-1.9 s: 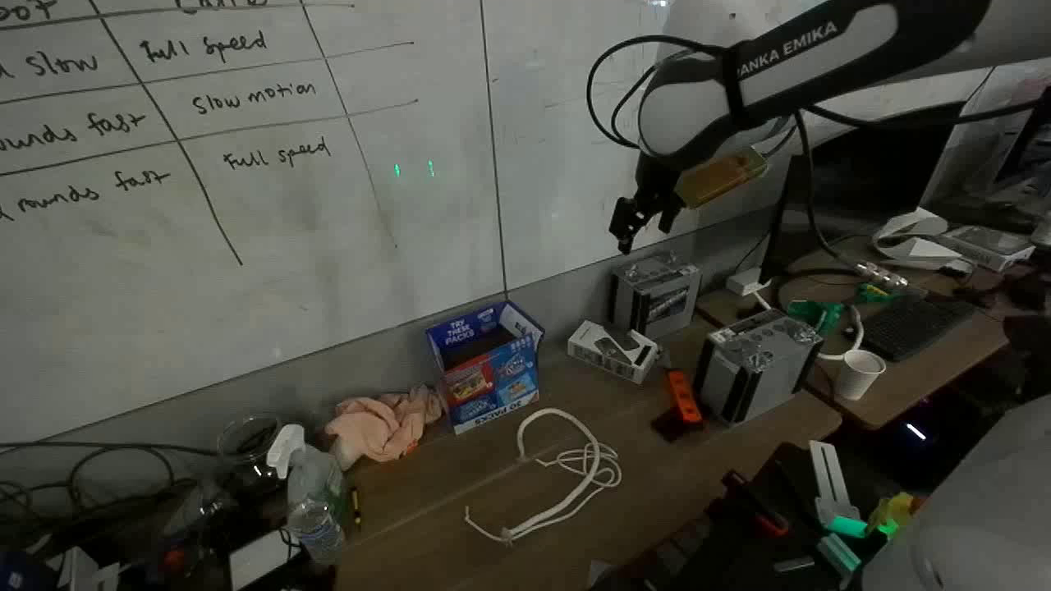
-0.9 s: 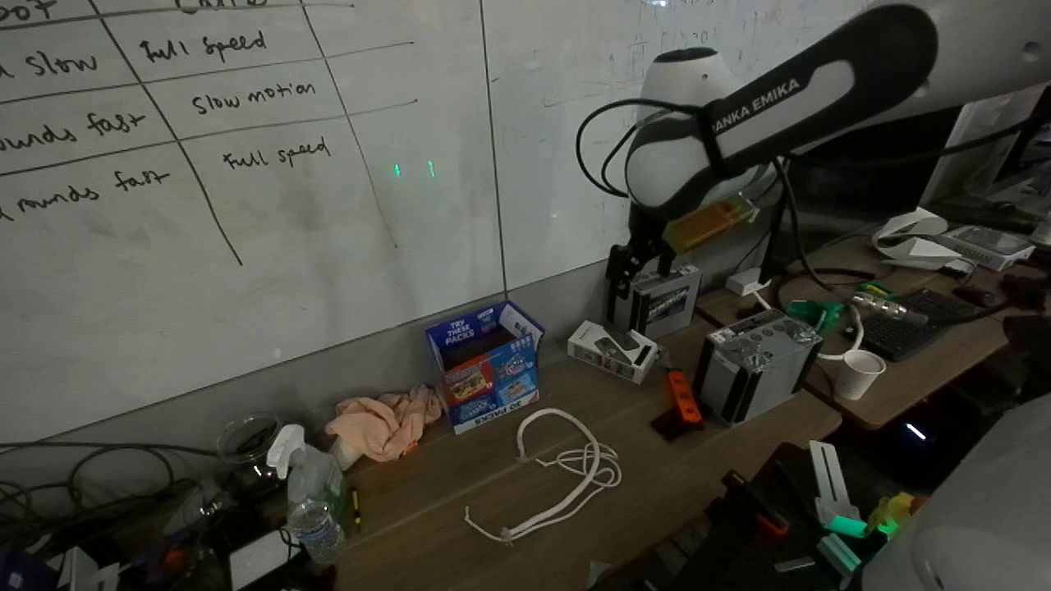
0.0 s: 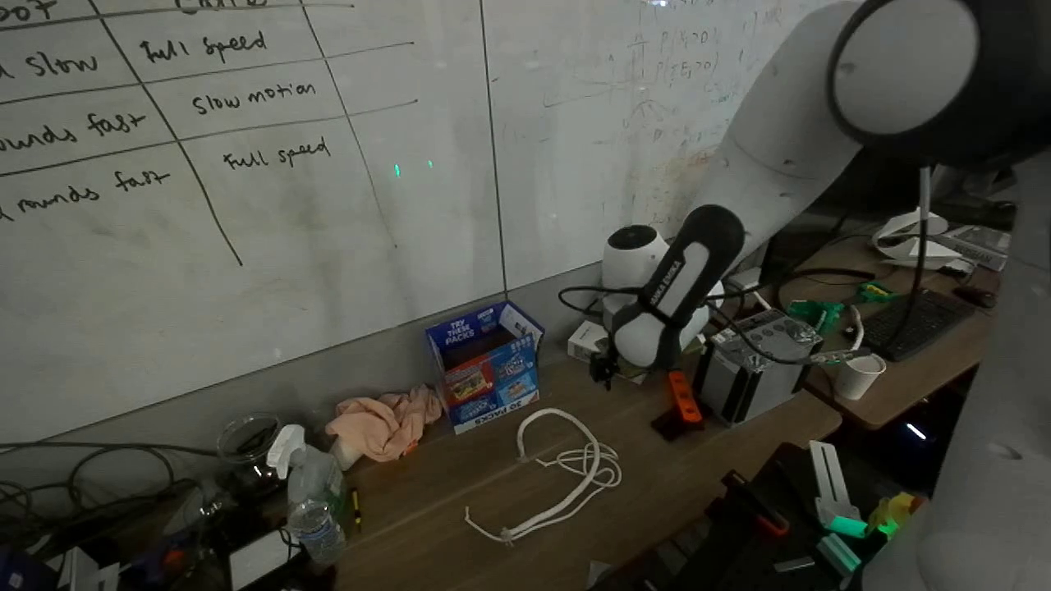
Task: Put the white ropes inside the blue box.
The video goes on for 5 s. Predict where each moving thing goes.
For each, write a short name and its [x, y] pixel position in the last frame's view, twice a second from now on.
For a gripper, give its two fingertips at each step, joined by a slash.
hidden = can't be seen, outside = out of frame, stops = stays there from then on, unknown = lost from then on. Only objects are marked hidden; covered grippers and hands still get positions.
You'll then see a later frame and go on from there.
gripper: [646, 370]/[608, 386] [626, 410]/[590, 422] [615, 408]/[583, 419] [617, 419]/[587, 432] [616, 424]/[586, 437] [613, 427]/[583, 441] [611, 427]/[581, 440] [611, 426]/[580, 439] [605, 431]/[587, 439] [597, 434]/[593, 436] [575, 406]/[571, 408]

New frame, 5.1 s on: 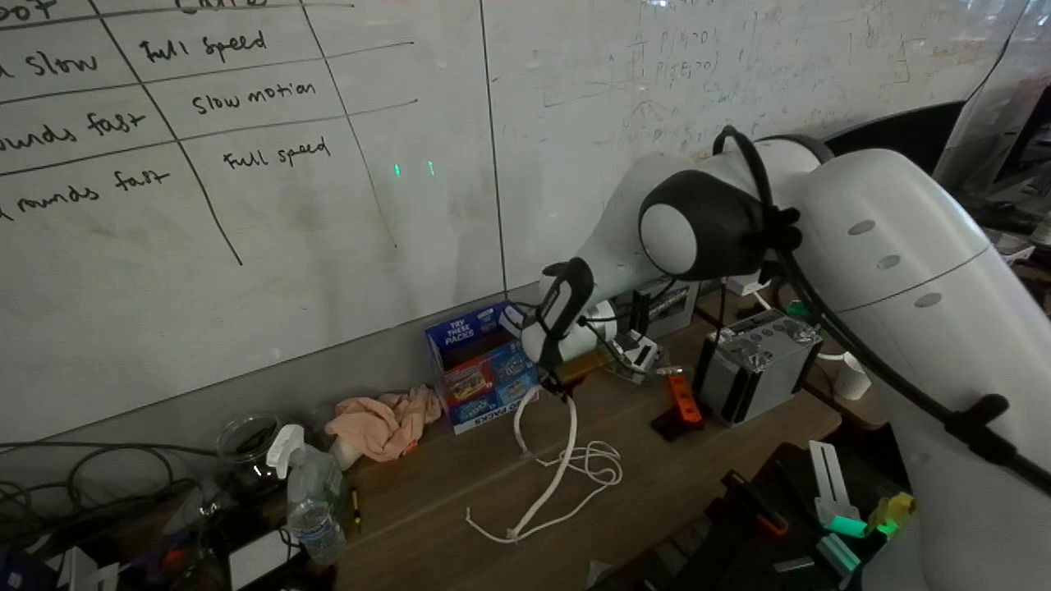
thick white rope: [547, 451] [524, 394] [476, 333] [456, 294] [475, 276] [493, 257] [496, 276] [497, 295] [485, 323] [481, 353] hidden
gripper: [570, 398]/[566, 400] [530, 334]/[526, 336] [485, 263]/[480, 264] [476, 236]/[471, 235] [488, 223]/[484, 221] [502, 198]/[499, 196] [506, 232]/[502, 231] [502, 255]/[498, 254] [489, 282]/[486, 281] [503, 288]/[484, 284] [530, 260]/[496, 259]

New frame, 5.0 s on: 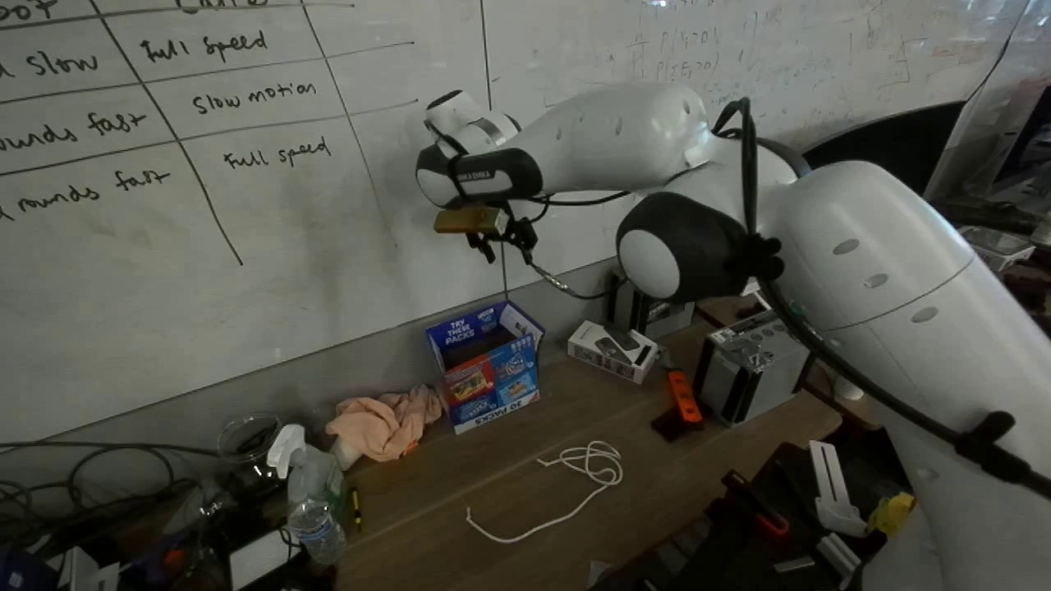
gripper: [530, 260]/[496, 259] [551, 262]/[513, 268] [562, 322]/[527, 336] [588, 384]/[561, 406] [597, 419]/[581, 447] [594, 417]/[579, 444] [606, 412]/[592, 439] [613, 423]/[599, 450] [617, 430]/[602, 457] [618, 440]/[602, 467] [612, 444]/[595, 470]

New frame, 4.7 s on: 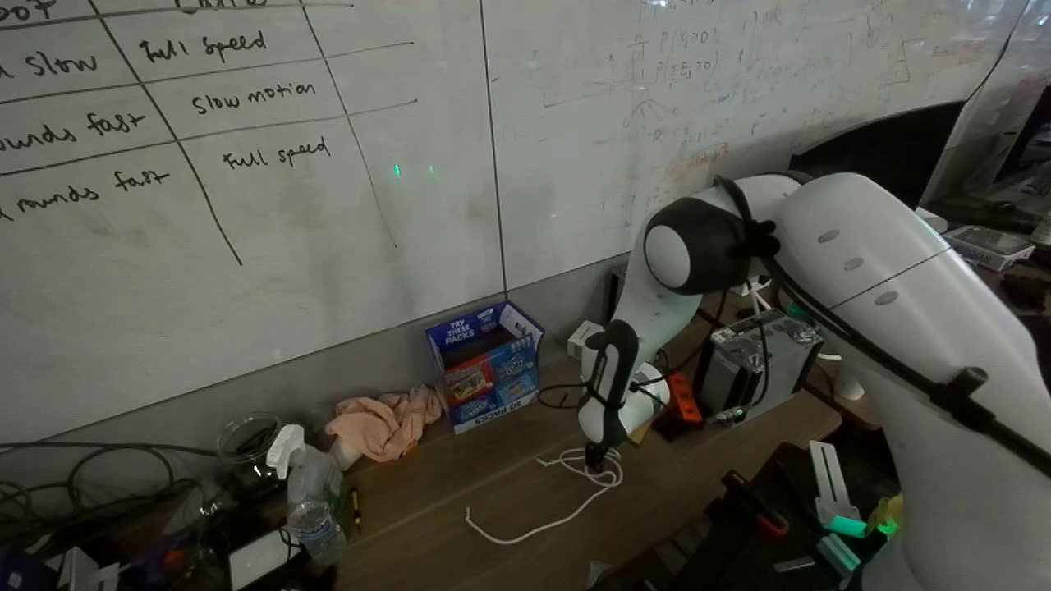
thin white rope: [567, 488] [565, 488] [563, 489] [553, 481] [523, 439] [487, 368] [477, 305] [467, 243] [460, 216] [476, 269] [498, 320]
gripper: [615, 443]/[599, 469] [608, 447]/[594, 469] [601, 453]/[597, 460] [591, 448]/[589, 450] [545, 389]/[543, 391] [500, 303]/[497, 304] [464, 199]/[460, 199] [456, 141]/[452, 141] [444, 113]/[440, 113] [457, 177]/[454, 177] [489, 257]/[486, 258]

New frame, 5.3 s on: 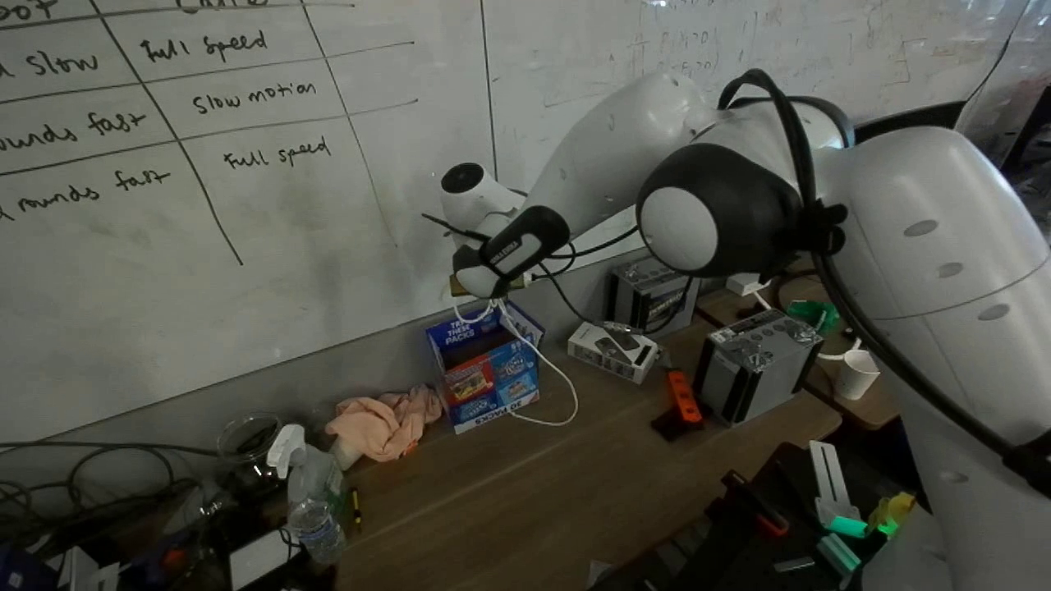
thin white rope: [512, 346] [509, 357] [525, 371] stops
gripper: [494, 290]/[491, 290] [488, 315]/[485, 316] [500, 315]/[481, 319] [516, 296]/[480, 306] [535, 300]/[499, 313] [544, 360]/[514, 380] [532, 400]/[512, 426] [526, 404]/[510, 429] [528, 409]/[513, 435] [525, 415]/[511, 441] [523, 418]/[510, 444]

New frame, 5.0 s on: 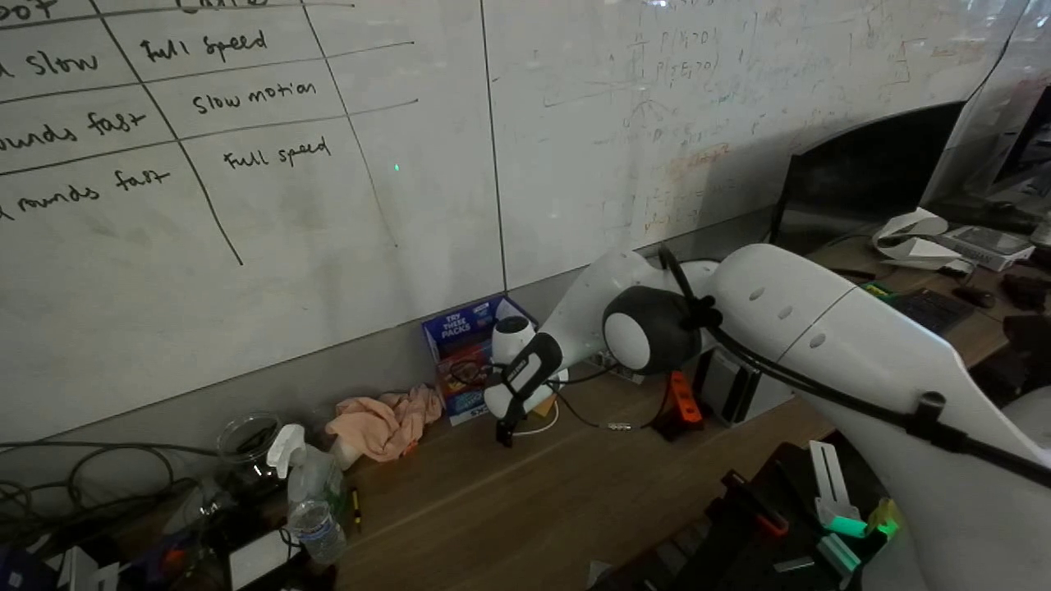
thin white rope: [521, 373] [519, 373] [519, 373] [519, 373] [519, 373] [519, 373] [519, 374] [517, 365] [498, 356] [474, 320] [461, 286]
gripper: [523, 418]/[510, 444] [523, 415]/[509, 441] [528, 416]/[515, 442] [526, 419]/[512, 445] [524, 421]/[509, 447] [517, 428]/[510, 440] [514, 433]/[512, 437] [515, 391]/[512, 395] [486, 323]/[483, 327] [438, 240]/[432, 243] [422, 162]/[414, 164]

